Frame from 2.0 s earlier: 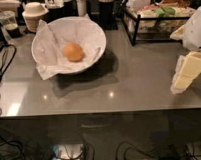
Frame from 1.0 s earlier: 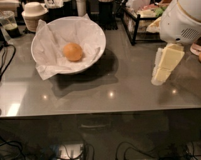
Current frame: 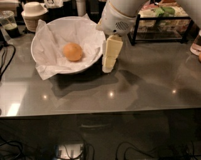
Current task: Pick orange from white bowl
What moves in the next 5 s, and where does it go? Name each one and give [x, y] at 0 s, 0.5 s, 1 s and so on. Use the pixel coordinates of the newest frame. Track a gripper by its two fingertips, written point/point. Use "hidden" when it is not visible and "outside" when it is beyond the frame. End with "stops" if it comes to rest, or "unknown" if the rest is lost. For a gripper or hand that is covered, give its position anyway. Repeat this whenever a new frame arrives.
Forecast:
robot gripper: [106, 71]/[96, 28] [86, 66]/[77, 27] [67, 59]/[59, 21] [68, 59]/[60, 22] [68, 59]/[62, 23] [69, 60]/[64, 26] [69, 62]/[64, 30] [72, 64]/[68, 35] [71, 63]/[68, 35] [68, 61]/[66, 34] [65, 59]/[63, 32]

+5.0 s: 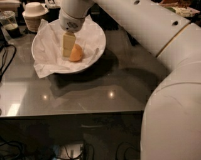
robot gripper: [65, 59]/[63, 32] [65, 58]/[63, 33] [65, 56]/[63, 33] [65, 56]/[64, 35] [66, 58]/[65, 38] [67, 60]/[67, 40] [69, 62]/[69, 42] [70, 61]/[70, 43] stops

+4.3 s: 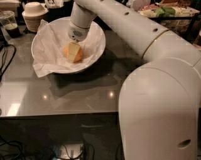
orange: [73, 53] [73, 53] [73, 53] [73, 53] [73, 53] [73, 52] [73, 52] [72, 51] [68, 42] [67, 35] [65, 27]
robot gripper: [70, 62]/[70, 44] [70, 62]/[70, 44] [69, 62]/[71, 44] [69, 62]/[71, 44] [70, 61]/[71, 45] [70, 61]/[71, 46] [70, 61]/[71, 46] [69, 59]/[70, 44] [66, 51]/[67, 35] [65, 46]/[66, 27] [64, 41]/[64, 19]

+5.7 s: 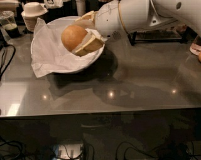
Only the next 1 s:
orange: [75, 38] [77, 51] [80, 64]
robot gripper: [75, 53]/[72, 25] [80, 66]/[72, 38] [85, 79]/[72, 52]

